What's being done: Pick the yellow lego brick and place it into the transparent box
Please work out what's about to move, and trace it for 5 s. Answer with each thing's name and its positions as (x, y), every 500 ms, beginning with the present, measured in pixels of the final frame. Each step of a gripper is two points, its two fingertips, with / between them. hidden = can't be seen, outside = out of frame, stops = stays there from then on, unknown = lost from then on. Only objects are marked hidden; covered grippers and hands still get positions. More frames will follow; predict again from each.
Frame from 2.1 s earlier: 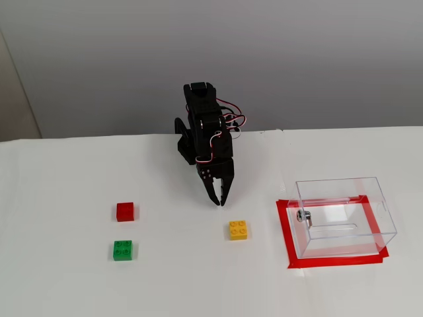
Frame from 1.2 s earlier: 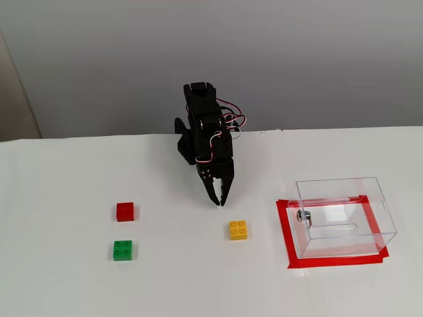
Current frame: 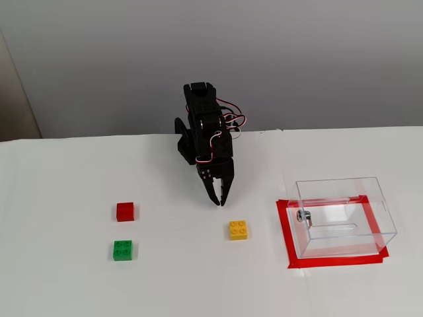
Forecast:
black robot gripper: (219, 205)/(223, 205) (211, 203)/(226, 202) (203, 202)/(228, 199) (200, 206)/(232, 201) (204, 217)/(237, 212) (217, 226)/(250, 219) (213, 227)/(246, 221) (215, 231)/(247, 226) (214, 231)/(246, 226) (214, 231)/(247, 226) (218, 231)/(248, 225)

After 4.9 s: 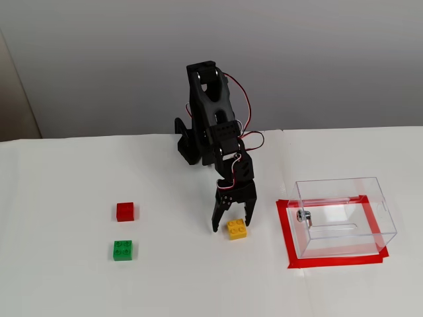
yellow lego brick: (237, 229) (238, 229) (239, 229) (268, 207) (298, 189) (331, 192) (350, 188) (352, 188) (340, 217) (355, 228) (355, 228)
black robot gripper: (215, 231)/(248, 225) (228, 230)/(247, 225) (229, 230)/(248, 225) (258, 210)/(276, 200) (288, 194)/(304, 180) (322, 197)/(336, 182) (342, 195)/(353, 178) (343, 193)/(354, 177) (327, 205)/(354, 178) (326, 205)/(354, 178) (303, 194)/(316, 183)

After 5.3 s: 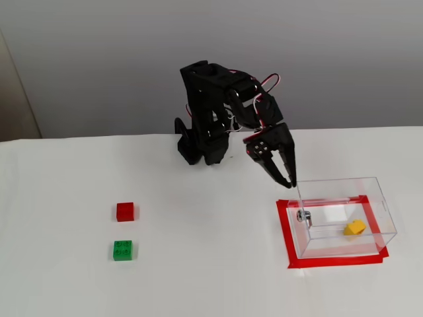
black robot gripper: (290, 188)/(294, 186) (241, 192)/(246, 192) (231, 199)/(235, 200) (231, 205)/(235, 205) (230, 208)/(234, 208) (229, 209)/(233, 209) (228, 210)/(232, 210) (223, 211)/(227, 212) stops

